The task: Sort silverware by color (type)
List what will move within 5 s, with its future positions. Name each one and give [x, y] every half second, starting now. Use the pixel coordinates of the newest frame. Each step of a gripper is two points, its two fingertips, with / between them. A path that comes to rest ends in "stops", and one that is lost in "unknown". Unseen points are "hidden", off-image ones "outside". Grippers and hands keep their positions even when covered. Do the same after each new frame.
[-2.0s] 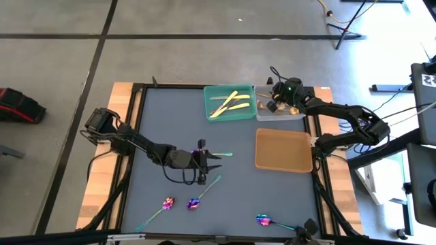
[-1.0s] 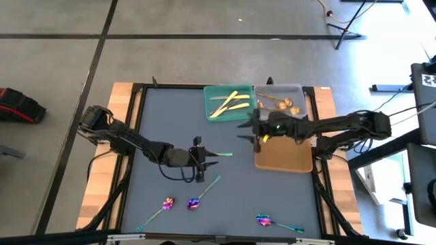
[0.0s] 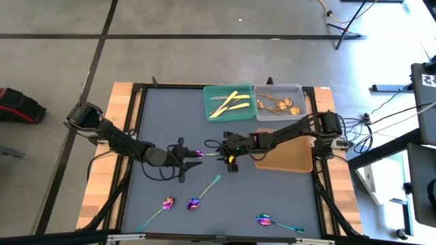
iridescent spoon with teal handle: [213, 154] [213, 154] [212, 154] [212, 154] [215, 150] [218, 152] [227, 157] [233, 159] stops
robot's left gripper: [202, 157]/[202, 162] [202, 155]/[203, 160] [202, 154]/[203, 159] [202, 154]/[203, 159] [202, 156]/[202, 162] [201, 163]/[202, 169] [202, 169]/[201, 175] [203, 165]/[203, 170] stops
robot's right gripper: [217, 159]/[216, 152] [213, 159]/[212, 152] [213, 157]/[213, 152] [213, 154]/[213, 153] [217, 151]/[217, 151] [223, 150]/[223, 150] [237, 145]/[237, 144] [231, 155]/[231, 154] [218, 162]/[218, 151] [217, 164]/[216, 153] [223, 157]/[223, 146]

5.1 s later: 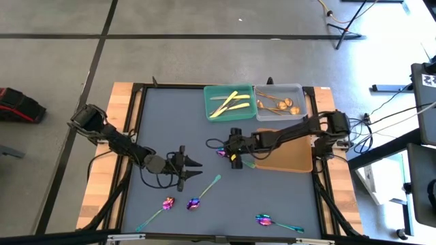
iridescent spoon with teal handle: [234, 159] [234, 158] [234, 160] [237, 159] [242, 157] [256, 150] [272, 137] [281, 134] [282, 140] [282, 144] [281, 148]
robot's right gripper: [224, 156]/[224, 145] [230, 153]/[230, 143] [226, 153]/[227, 143] [227, 159]/[227, 150] [227, 156]/[227, 155] [239, 149]/[239, 149] [251, 138]/[251, 138] [264, 134]/[264, 134] [270, 138]/[270, 138] [272, 137]/[272, 136] [265, 143]/[267, 134]

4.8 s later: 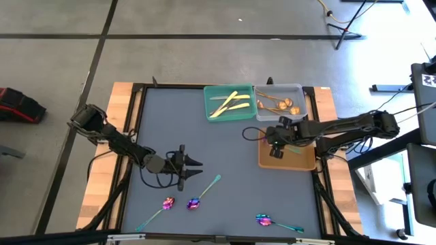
iridescent spoon with teal handle: [203, 194] [203, 194] [203, 194] [203, 194] [203, 193] [203, 192] [206, 189] [217, 187] [234, 174] [251, 159] [263, 147]
robot's left gripper: [203, 165]/[203, 171] [203, 167]/[203, 172] [210, 184]/[209, 189] [201, 182]/[201, 189] stops
robot's right gripper: [271, 140]/[273, 135] [248, 157]/[248, 147] [233, 180]/[231, 170] [212, 191]/[210, 181] [204, 196]/[201, 186] [205, 192]/[205, 192] [207, 190]/[207, 189] [218, 185]/[218, 185] [233, 180]/[233, 180] [251, 160]/[251, 159] [265, 141]/[265, 141]

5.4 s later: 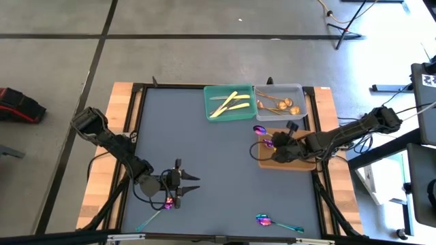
iridescent spoon with teal handle: [272, 137] [277, 145] [281, 154] stops
iridescent spoon with teal handle: [157, 213] [157, 213] [157, 213] [157, 213] [157, 213] [157, 213] [157, 213] [157, 213] [165, 208] [182, 199] [192, 196]
robot's left gripper: [200, 180]/[200, 186] [200, 181]/[200, 188] [206, 179]/[205, 185] [212, 190]/[211, 196] [198, 201]/[198, 208] [172, 206]/[174, 211] [158, 211]/[162, 215] [159, 211]/[159, 212] [164, 209]/[164, 209] [187, 194]/[187, 195] [204, 191]/[204, 192]
robot's right gripper: [272, 136]/[273, 136] [275, 142]/[276, 141] [264, 151]/[268, 142] [242, 179]/[241, 167] [244, 215]/[237, 202] [237, 242]/[230, 231] [236, 240]/[230, 229] [236, 240]/[230, 228] [230, 230]/[226, 216] [221, 206]/[221, 188] [215, 201]/[216, 186]

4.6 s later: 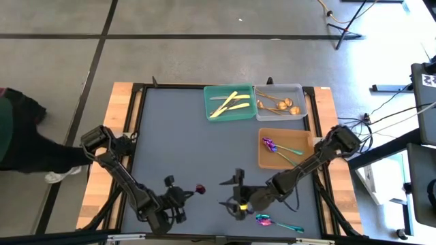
iridescent spoon with teal handle: [185, 197] [193, 195] [201, 191] [209, 185] [218, 184] [225, 185] [225, 185] [225, 185] [229, 187] [243, 177] [260, 165]
robot's left gripper: [193, 193]/[193, 194] [206, 189]/[207, 190] [211, 185]/[211, 185] [214, 183]/[214, 183] [214, 189]/[216, 194] [204, 199]/[205, 206] [208, 200]/[209, 207] stops
robot's right gripper: [220, 203]/[220, 185] [215, 200]/[215, 185] [211, 182]/[213, 168] [211, 174]/[211, 173] [214, 173]/[214, 172] [226, 168]/[226, 168] [229, 196]/[228, 189] [225, 190]/[224, 184] [227, 188]/[227, 187] [241, 178]/[241, 178] [259, 166]/[259, 166]

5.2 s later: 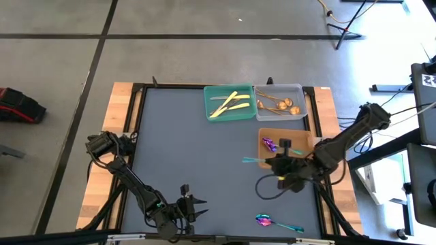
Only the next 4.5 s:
iridescent spoon with teal handle: [267, 161] [281, 152] [283, 151] stops
iridescent spoon with teal handle: [278, 223] [278, 223] [278, 223] [278, 223] [278, 223] [278, 223] [278, 223] [278, 222] [277, 215] [276, 208]
robot's right gripper: [266, 161]/[266, 161] [280, 153]/[280, 152] [281, 146]/[281, 146] [282, 146]/[284, 142] [268, 175]/[268, 166] [269, 208]/[267, 198] [274, 224]/[271, 214] [273, 227]/[271, 217] [270, 219]/[270, 219] [268, 214]/[268, 214]

